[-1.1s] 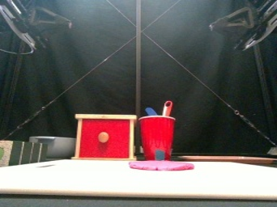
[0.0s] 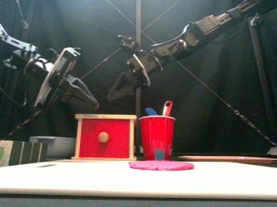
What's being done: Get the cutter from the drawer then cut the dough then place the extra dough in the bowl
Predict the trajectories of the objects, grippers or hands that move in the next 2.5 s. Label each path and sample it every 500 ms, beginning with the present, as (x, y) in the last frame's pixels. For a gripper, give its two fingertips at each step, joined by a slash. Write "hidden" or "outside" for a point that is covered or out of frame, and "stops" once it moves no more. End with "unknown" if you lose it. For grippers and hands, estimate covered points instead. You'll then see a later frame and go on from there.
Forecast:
left gripper: (98, 106)/(97, 108) (101, 118)/(99, 120) (105, 124)/(98, 133) (111, 128)/(94, 144) (112, 138)/(100, 148) (111, 137)/(103, 145)
right gripper: (108, 99)/(109, 100) (107, 108)/(109, 109) (106, 113)/(108, 115) stops

